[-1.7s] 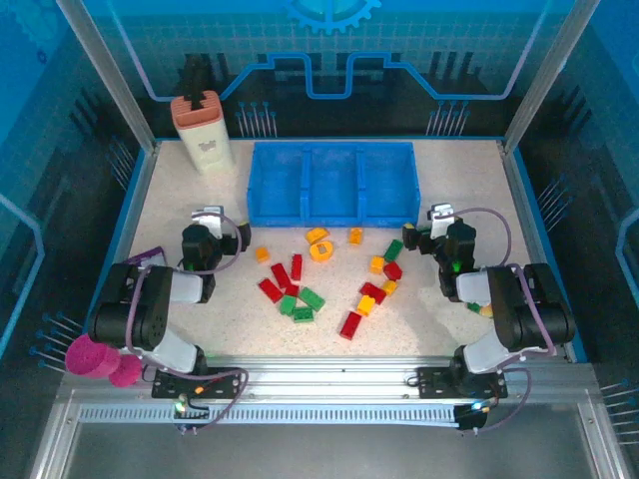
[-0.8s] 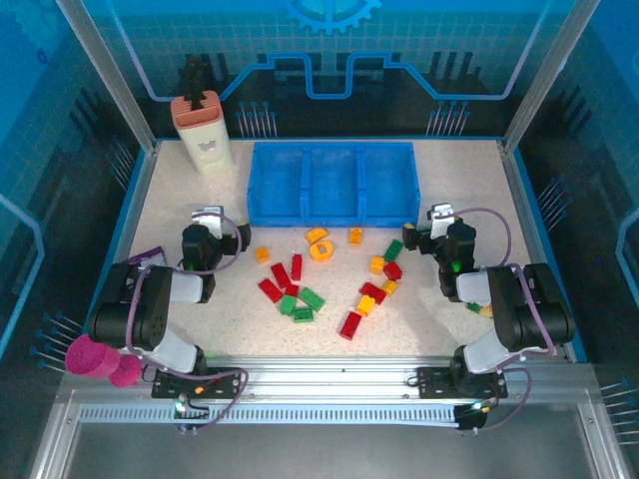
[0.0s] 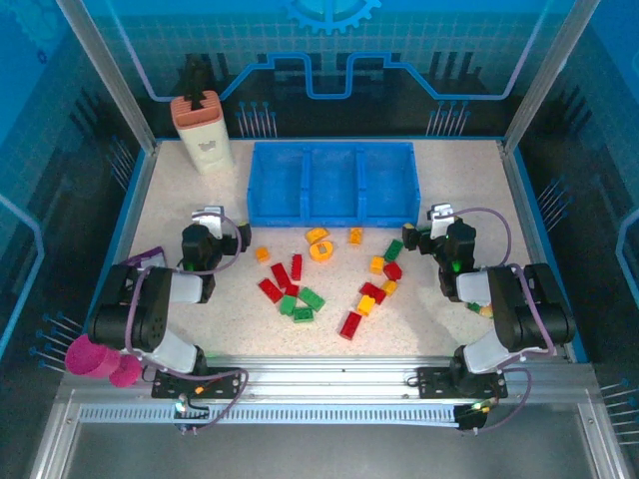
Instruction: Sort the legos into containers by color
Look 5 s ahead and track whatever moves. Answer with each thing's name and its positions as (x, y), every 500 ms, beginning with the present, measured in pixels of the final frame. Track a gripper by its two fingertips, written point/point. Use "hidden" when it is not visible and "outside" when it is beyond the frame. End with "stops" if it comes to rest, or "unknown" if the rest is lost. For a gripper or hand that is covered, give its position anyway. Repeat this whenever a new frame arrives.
small green brick: hidden hidden (436, 232) (436, 232) (437, 232) (438, 234) hidden hidden hidden hidden (374, 178)
robot's left gripper: (210, 222)/(243, 223) (188, 150)/(231, 154) (211, 184)/(249, 192) (217, 188)/(254, 197) stops
robot's right gripper: (410, 225)/(443, 219) (437, 176)/(475, 180) (440, 210)/(469, 223) (431, 224)/(455, 235) (431, 224)/(449, 232) (434, 230)/(446, 234) (440, 216)/(450, 218) (414, 146)/(424, 145) (384, 163)/(393, 161) (378, 173)/(397, 168) (399, 196)/(435, 189)

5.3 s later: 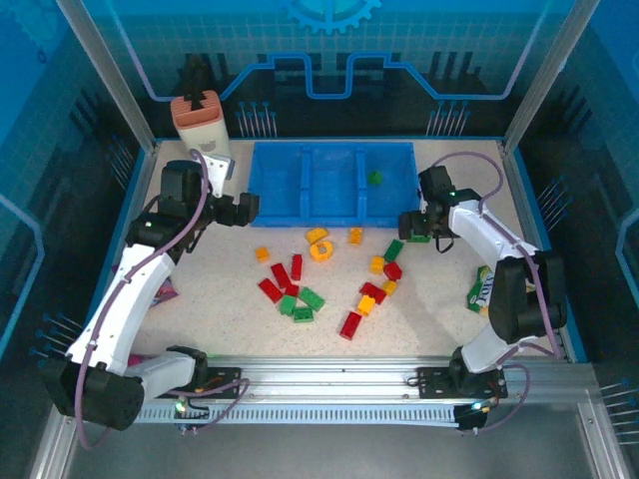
long green brick: (418, 237) (418, 237) (418, 237) (418, 237) (418, 237) hidden hidden hidden (443, 222) stops
robot's right gripper: (407, 232)/(442, 230) (406, 238)/(439, 239) (407, 232)/(433, 233) (407, 232)/(432, 233) (410, 235)/(433, 235) (412, 248)/(436, 248) (413, 244)/(435, 244) (416, 245)/(436, 244) (437, 209)/(463, 211) (434, 225)/(457, 225) (439, 229)/(449, 228)

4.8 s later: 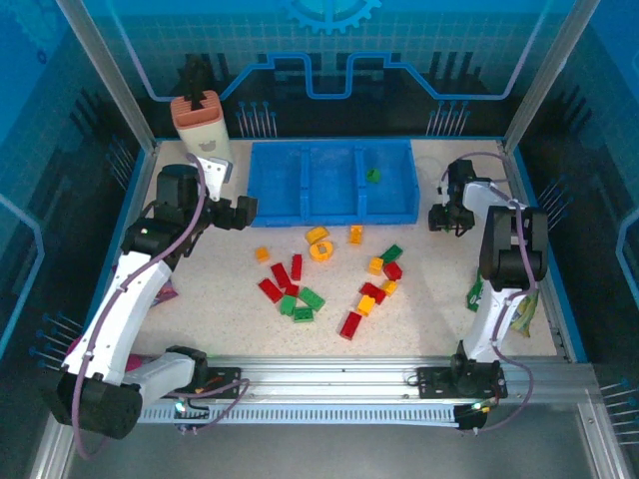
long green brick: (443, 222) (445, 223) hidden hidden hidden (378, 192) (378, 192) (378, 192) (378, 192) hidden hidden
long green brick: (391, 254) (391, 254) (391, 254) (391, 254) (391, 254) (391, 254) hidden hidden hidden (398, 241) (398, 241)
small yellow brick: (375, 265) (375, 265) (375, 265) (375, 265) (375, 265) (375, 265) (375, 265) (374, 266) (368, 253) hidden (332, 190)
short red brick: (392, 271) (392, 271) (392, 271) (392, 271) (392, 271) (392, 271) (392, 271) (392, 271) (398, 277) (403, 281) (403, 281)
robot's right gripper: (435, 228)/(454, 227) (442, 229)/(449, 229) (423, 184)/(431, 183) (394, 179)/(401, 178) (388, 187)/(401, 184) (379, 221)/(396, 220) (371, 255)/(389, 257) (365, 261)/(382, 262) (366, 267)/(377, 266) (347, 212)/(358, 210) (329, 186)/(339, 183)

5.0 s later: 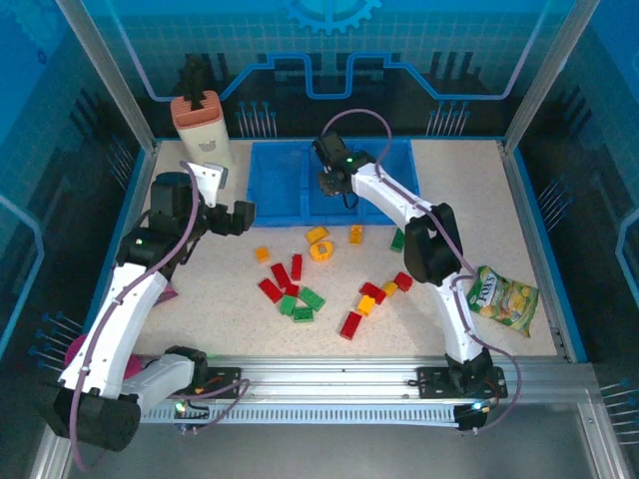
long green brick: (398, 241) (398, 241) (398, 241) (398, 241) (400, 241) hidden hidden hidden hidden hidden (392, 174)
small yellow brick: (332, 190) (330, 199) (329, 209) stops
robot's right gripper: (329, 186)/(339, 183) (325, 189)/(341, 184) (362, 208)/(386, 204) (390, 233)/(413, 235) (393, 237)/(411, 240) (397, 237)/(407, 238) (387, 177)/(398, 176) (377, 171)/(389, 170) (383, 180)/(400, 179) (369, 222)/(391, 222) (350, 224)/(371, 223)

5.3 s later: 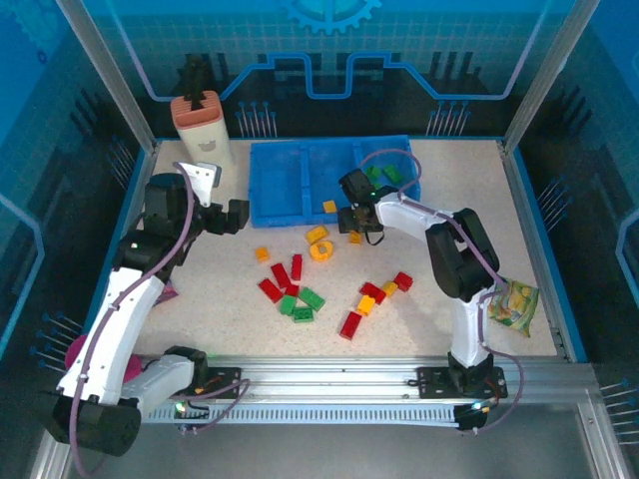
oblong yellow brick: (355, 234) (355, 235) (355, 236) (356, 238) (357, 241) hidden (333, 185) hidden (330, 183) stops
robot's right gripper: (347, 226)/(368, 225) (347, 226)/(366, 225) (344, 229)/(362, 227) (349, 240)/(364, 239) (355, 245)/(365, 244) (328, 196)/(338, 193) (327, 181)/(339, 178) (324, 188)/(346, 179) (380, 247)/(409, 249) (389, 267)/(415, 278) (394, 277)/(412, 286)

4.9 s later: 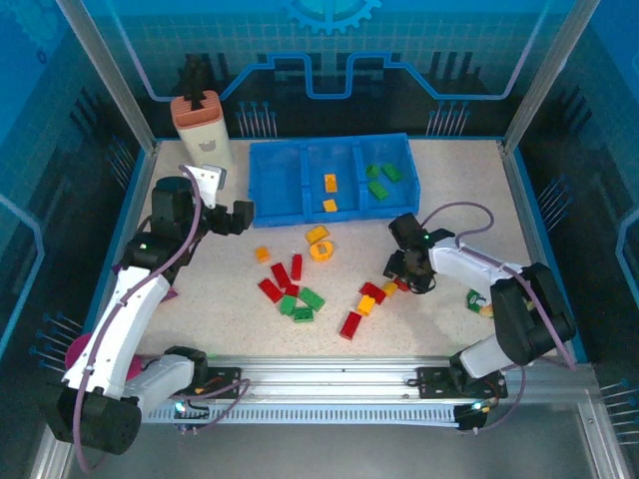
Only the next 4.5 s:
short red brick: (403, 282) (398, 272) hidden (274, 169) (270, 185) (269, 199) (269, 199) (269, 199) (269, 199) hidden
robot's left gripper: (209, 194)/(247, 203) (209, 194)/(247, 203) (208, 197)/(246, 207) (207, 209)/(243, 220) (212, 221)/(248, 230) (226, 233)/(258, 231) (235, 247)/(263, 242) (245, 258)/(267, 252) (250, 255)/(260, 253) (284, 227)/(294, 226)
robot's right gripper: (393, 275)/(413, 284) (394, 270)/(408, 274) (326, 194)/(338, 188) (276, 174)/(285, 165) (265, 186)/(275, 172) (271, 173)/(285, 154) (362, 159)/(389, 150) (369, 184)/(394, 177) (366, 188)/(391, 181) (381, 200)/(406, 195)

